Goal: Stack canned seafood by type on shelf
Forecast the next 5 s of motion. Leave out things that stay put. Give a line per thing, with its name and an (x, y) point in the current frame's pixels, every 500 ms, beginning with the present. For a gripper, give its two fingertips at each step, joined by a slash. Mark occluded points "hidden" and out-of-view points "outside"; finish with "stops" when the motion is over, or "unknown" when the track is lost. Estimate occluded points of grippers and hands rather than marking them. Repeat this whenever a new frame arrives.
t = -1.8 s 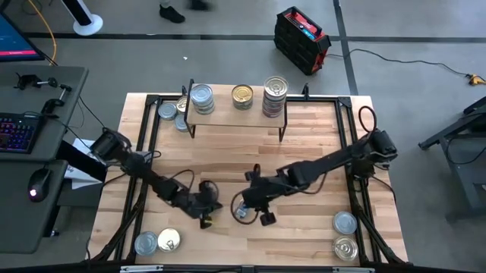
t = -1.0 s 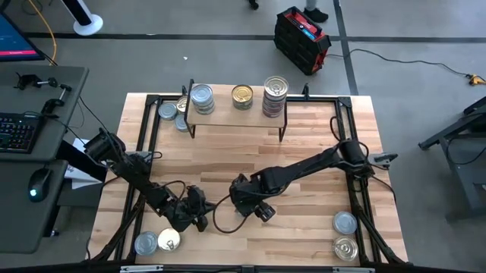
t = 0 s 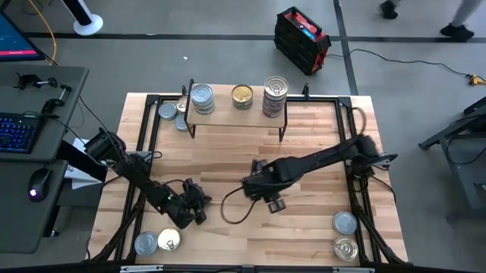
silver can with blue label: hidden (282, 164) (283, 83) (276, 81) stops
robot's left gripper: (210, 198)/(210, 198) (213, 194)/(213, 194) (214, 196)/(214, 196) (214, 196)/(214, 196) (215, 196)/(215, 196) (215, 196)/(215, 196) (214, 195)/(214, 195) (214, 195)/(214, 195) (214, 196)/(214, 196) (228, 196)/(228, 196) (243, 178)/(243, 178)
robot's right gripper: (265, 194)/(261, 185) (286, 168)/(288, 158) (285, 91)/(287, 81) (278, 88)/(279, 77) (278, 87)/(280, 77) (276, 91)/(278, 80) (276, 95)/(280, 78) (277, 97)/(283, 79) (277, 96)/(284, 78) (271, 115)/(278, 96) (287, 182)/(291, 164)

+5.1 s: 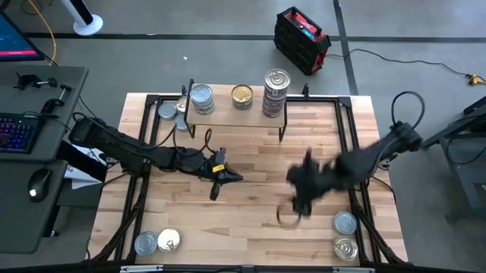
pull-tab can with blue-red label: (345, 248) (345, 248) (345, 248) (340, 247) (309, 239) (265, 211) (238, 195) (236, 194) stops
robot's left gripper: (242, 180)/(242, 180) (241, 181)/(241, 181) (241, 181)/(241, 181) (238, 193)/(238, 193) (228, 197)/(228, 197) (219, 194)/(219, 194) (231, 189)/(231, 189) (231, 195)/(231, 195) (223, 194)/(223, 194) stops
robot's right gripper: (288, 200)/(292, 182) (304, 267)/(308, 254) (337, 247)/(341, 239) (347, 248)/(347, 247) (299, 233)/(299, 233) (242, 200)/(242, 200) (261, 201)/(261, 201) (258, 204)/(258, 204) (257, 205)/(257, 205) (248, 195)/(248, 195) (246, 194)/(246, 194)

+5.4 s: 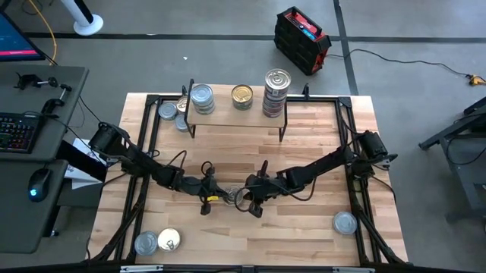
pull-tab can with blue-red label: (232, 196) (231, 197) (232, 197) (234, 197) (232, 198) hidden hidden (273, 65) (277, 68) (276, 72) (276, 73)
robot's left gripper: (226, 195)/(226, 195) (222, 194)/(222, 194) (207, 202)/(207, 202) (206, 205)/(206, 205) (208, 203)/(208, 203) (207, 200)/(207, 200) stops
robot's right gripper: (243, 196)/(243, 196) (238, 201)/(238, 201) (238, 197)/(237, 195) (241, 196)/(234, 184) (241, 196)/(232, 185) (238, 201)/(233, 194) (248, 125)/(249, 115) (276, 74)/(279, 65) (281, 79)/(284, 68) (278, 83)/(282, 71) (277, 86)/(280, 71)

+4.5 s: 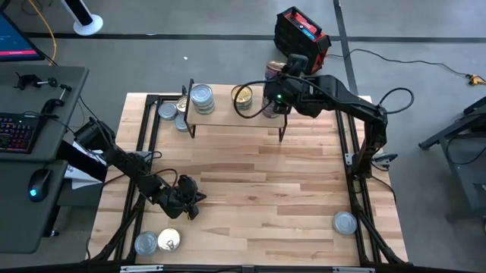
pull-tab can with blue-red label: (169, 240) (169, 240) (169, 240) (169, 240) (169, 240) (169, 240) (169, 240) hidden hidden (250, 176) (250, 176)
robot's left gripper: (205, 197)/(205, 197) (205, 197)/(205, 197) (205, 197)/(205, 197) (205, 197)/(205, 197) (205, 199)/(205, 199) (197, 227)/(197, 227) (164, 244)/(164, 244) (169, 240)/(169, 240) (224, 211)/(224, 211) (254, 179)/(254, 179) (233, 179)/(233, 179)
robot's right gripper: (278, 83)/(282, 71) (277, 86)/(280, 71) (275, 90)/(281, 67) (269, 96)/(278, 72) (244, 183)/(244, 159) (288, 237)/(287, 215) (296, 230)/(293, 214) (306, 218)/(306, 218) (306, 195)/(306, 194) (287, 186)/(287, 186) (269, 186)/(269, 185)

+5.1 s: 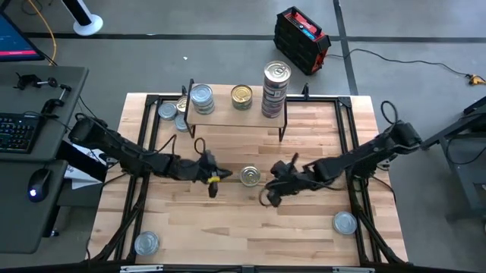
robot's left gripper: (232, 174)/(232, 174) (234, 173)/(234, 173) (242, 176)/(242, 176) (241, 176)/(241, 176) (240, 180)/(240, 180) (238, 184)/(238, 184) (241, 186)/(241, 186) (250, 188)/(250, 188) (241, 189)/(241, 189) (222, 164)/(222, 164) (219, 168)/(219, 168)
robot's right gripper: (265, 186)/(266, 185) (258, 175)/(269, 173) (272, 175)/(273, 175) (264, 176)/(264, 176) (261, 177)/(261, 177) (259, 178)/(259, 178) (256, 176)/(256, 176) (250, 173)/(250, 173) (257, 160)/(257, 160) (254, 183)/(256, 177) (247, 185)/(254, 174)

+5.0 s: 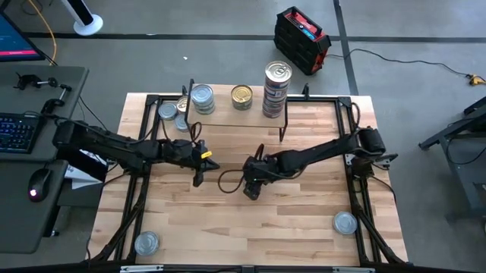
pull-tab can with blue-red label: hidden hidden hidden hidden (284, 153) (284, 152) (284, 152) (283, 151) (282, 153) (280, 165) (278, 177)
gold-lidded can: (242, 96) (242, 96) (242, 96) (242, 96) (242, 96) (241, 96) (235, 96) (227, 98) (221, 99) stops
robot's left gripper: (219, 168)/(219, 168) (219, 173)/(219, 173) (227, 127)/(227, 127) (247, 98)/(247, 98) (247, 93)/(247, 93) (245, 95)/(245, 95) (236, 98)/(236, 98) (222, 100)/(222, 100) (215, 100)/(215, 100) (217, 96)/(217, 96) (216, 92)/(216, 92)
robot's right gripper: (247, 185)/(254, 174) (247, 187)/(254, 178) (263, 169)/(268, 162) (278, 157)/(284, 150) (287, 159)/(293, 152) (286, 159)/(292, 152) (286, 159)/(292, 152) (286, 157)/(292, 150) (284, 158)/(291, 151) (281, 160)/(287, 153) (274, 179)/(277, 171)

